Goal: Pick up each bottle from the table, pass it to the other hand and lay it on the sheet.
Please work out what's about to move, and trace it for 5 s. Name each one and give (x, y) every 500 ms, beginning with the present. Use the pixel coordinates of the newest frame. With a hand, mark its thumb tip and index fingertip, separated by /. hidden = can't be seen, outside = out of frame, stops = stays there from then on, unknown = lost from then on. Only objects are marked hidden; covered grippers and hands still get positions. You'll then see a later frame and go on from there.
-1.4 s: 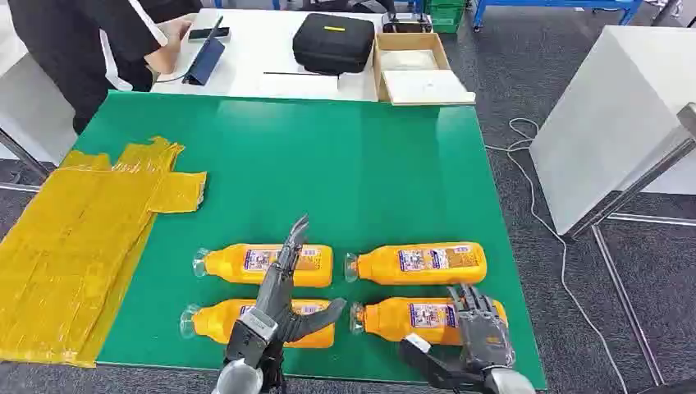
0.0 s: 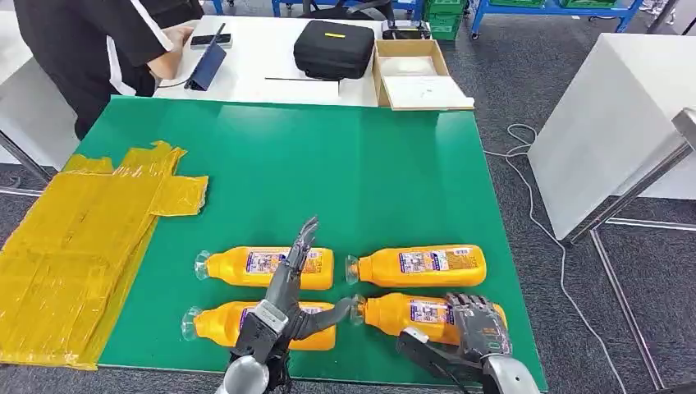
orange juice bottle: (433, 319) (426, 303) (420, 288) (440, 258) (429, 248) (400, 236) (369, 234) (346, 238) (335, 247) (340, 246) (347, 242)
left robot hand: (350, 300)/(316, 219) (346, 299)/(311, 218) (342, 297)/(306, 217) (331, 288)/(289, 212) (331, 283)/(288, 205) (341, 276)/(298, 190) (355, 277)/(313, 184) (366, 278)/(324, 180) (369, 272)/(328, 175) (377, 269)/(338, 169) (383, 266)/(346, 165)
right robot hand: (433, 342)/(449, 295) (433, 332)/(445, 281) (434, 322)/(441, 268) (445, 295)/(469, 246) (425, 283)/(456, 235) (393, 271)/(427, 220) (368, 271)/(396, 217) (349, 276)/(371, 218) (335, 280)/(355, 220) (338, 283)/(360, 222) (344, 283)/(368, 223)

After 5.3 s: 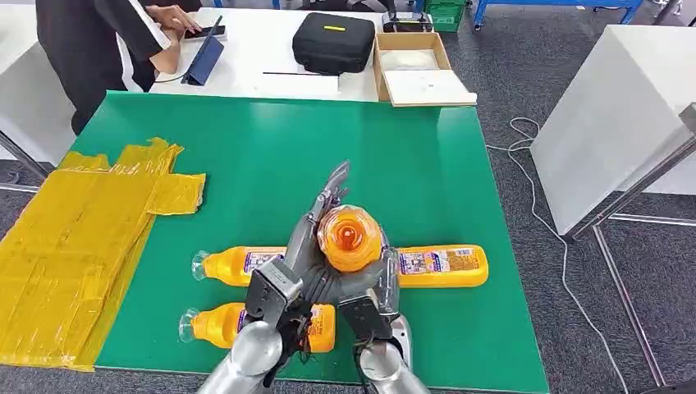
orange juice bottle: (350, 239) (354, 235) (356, 231) (353, 230) (340, 232) (323, 238) (324, 239) (328, 241) (329, 242) (288, 236) (222, 241)
left robot hand: (384, 264)/(348, 163) (384, 268)/(344, 161) (383, 271)/(341, 161) (380, 269)/(337, 165) (373, 267)/(331, 169) (368, 261)/(324, 170) (369, 258)/(334, 177) (365, 262)/(349, 206) (370, 267)/(355, 208) (325, 246)/(300, 198) (260, 259)/(249, 206)
right robot hand: (346, 282)/(370, 223) (352, 276)/(377, 214) (358, 272)/(383, 206) (353, 270)/(379, 205) (337, 271)/(364, 208) (325, 278)/(347, 217) (324, 278)/(347, 219) (326, 280)/(351, 223) (329, 284)/(357, 222) (340, 292)/(406, 225) (369, 293)/(440, 231)
person's hand: (179, 28)/(200, 29) (178, 28)/(193, 26) (176, 27)/(188, 24) stops

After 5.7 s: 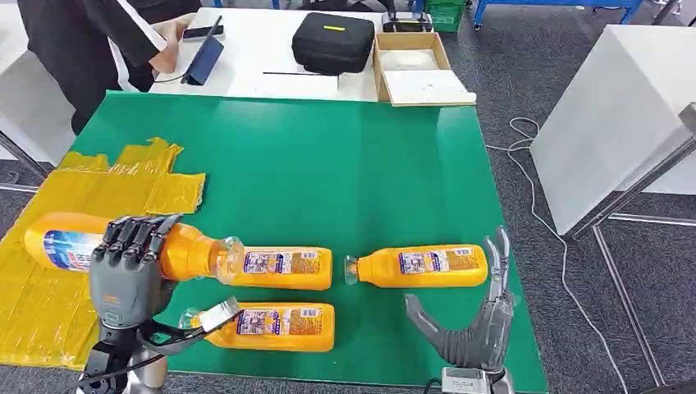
orange juice bottle: (128, 247) (130, 263) (133, 280) (110, 282) (46, 261) (37, 268) (42, 281) (49, 291) (74, 261) (92, 230) (92, 227)
left robot hand: (170, 276)/(178, 217) (170, 286)/(176, 229) (171, 299)/(177, 246) (146, 302)/(150, 250) (80, 285)/(71, 226) (74, 288)/(62, 230) (83, 295)/(70, 241) (92, 298)/(79, 249) (116, 279)/(86, 229) (126, 298)/(94, 245) (199, 285)/(157, 236)
right robot hand: (409, 296)/(487, 238) (417, 294)/(495, 238) (421, 293)/(499, 238) (421, 296)/(496, 241) (421, 301)/(494, 246) (418, 298)/(490, 244) (414, 293)/(486, 240) (412, 291)/(482, 236) (412, 286)/(483, 233) (414, 295)/(476, 242) (442, 293)/(476, 236)

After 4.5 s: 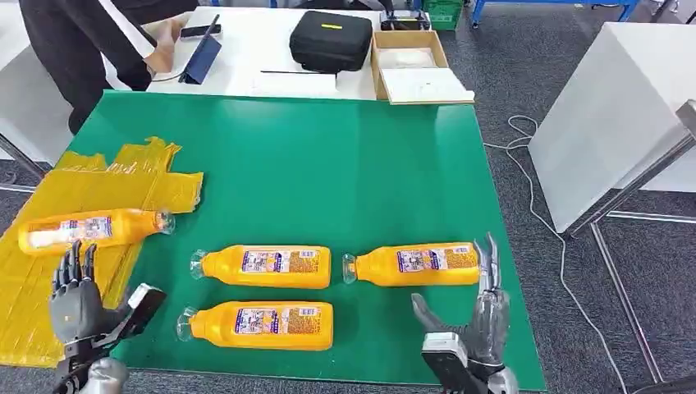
orange juice bottle: (92, 230) (92, 227) (95, 221) (95, 222) (96, 222) (95, 223) (101, 207) (111, 175) (127, 146) (142, 132) (141, 140)
orange juice bottle: (419, 264) (419, 264) (419, 264) (419, 264) (419, 264) (413, 262) (409, 265) (409, 268) (410, 268) (413, 256) (416, 249)
left robot hand: (126, 298)/(94, 245) (199, 285)/(157, 236) (223, 278)/(185, 224) (239, 267)/(201, 211) (250, 260)/(208, 204) (257, 259)/(210, 201) (261, 258)/(212, 200) (262, 252)/(216, 195) (264, 245)/(220, 188) stops
right robot hand: (414, 295)/(476, 242) (442, 293)/(476, 236) (450, 293)/(470, 230) (459, 287)/(469, 225) (464, 285)/(469, 234) (460, 284)/(462, 240) (447, 286)/(448, 236) (430, 287)/(428, 234) (423, 285)/(420, 232) (431, 276)/(431, 228) (438, 270)/(439, 230)
person's hand: (174, 25)/(186, 21) (172, 25)/(184, 21) (170, 26)/(181, 24) (168, 26)/(181, 26) (143, 51)/(151, 59) (131, 126)/(127, 148) (137, 159)/(123, 176) (135, 135)/(117, 148) (124, 88)/(116, 101) (135, 49)/(142, 62) (139, 34)/(148, 44)

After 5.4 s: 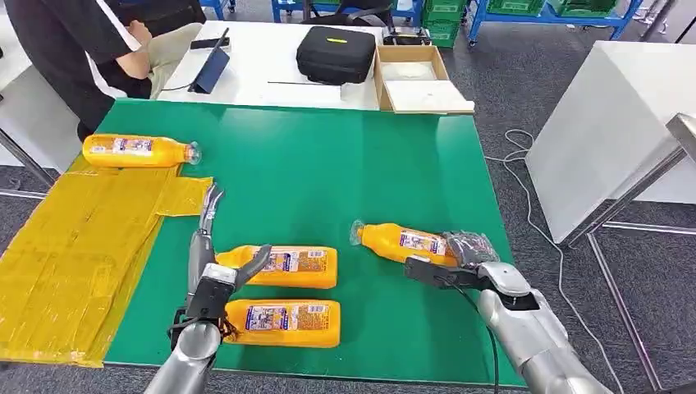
orange juice bottle: (419, 245) (423, 230) (427, 215) (422, 199) (382, 189) (353, 187) (338, 184) (331, 183) (316, 183) (289, 184) (261, 186)
left robot hand: (269, 247)/(223, 190) (280, 256)/(240, 193) (292, 265)/(257, 196) (304, 264)/(277, 190) (315, 233)/(297, 157) (319, 223)/(301, 148) (319, 230)/(297, 159) (319, 232)/(295, 160) (316, 230)/(293, 160) (306, 220)/(291, 156) (296, 211)/(289, 152)
right robot hand: (443, 268)/(445, 233) (435, 259)/(452, 224) (428, 251)/(459, 214) (414, 241)/(457, 202) (376, 230)/(419, 185) (350, 229)/(389, 179) (338, 228)/(375, 177) (333, 227)/(369, 176) (323, 229)/(354, 175) (303, 234)/(326, 175) (284, 239)/(298, 174)
person's hand: (138, 26)/(149, 33) (146, 34)/(156, 39) (154, 41)/(163, 45) (160, 47)/(169, 50) stops

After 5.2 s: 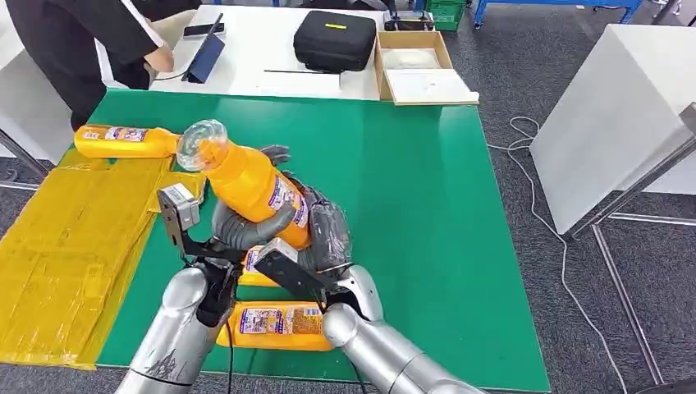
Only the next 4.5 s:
orange juice bottle: (250, 187) (246, 188) (246, 189) (228, 181) (178, 173) (153, 169) (143, 184) (117, 204) (81, 224) (90, 203)
left robot hand: (291, 207)/(288, 150) (287, 208)/(273, 157) (288, 208)/(276, 157) (271, 196)/(249, 148) (219, 182)/(179, 140) (185, 181)/(129, 150) (170, 201)/(149, 158) (142, 222)/(137, 176) (113, 239)/(103, 189) (133, 242)/(118, 190)
right robot hand: (276, 242)/(287, 174) (271, 242)/(282, 178) (261, 249)/(288, 174) (283, 267)/(316, 191) (361, 266)/(435, 194) (403, 275)/(499, 209) (410, 285)/(503, 222) (415, 293)/(505, 231) (416, 286)/(504, 223) (411, 271)/(492, 207)

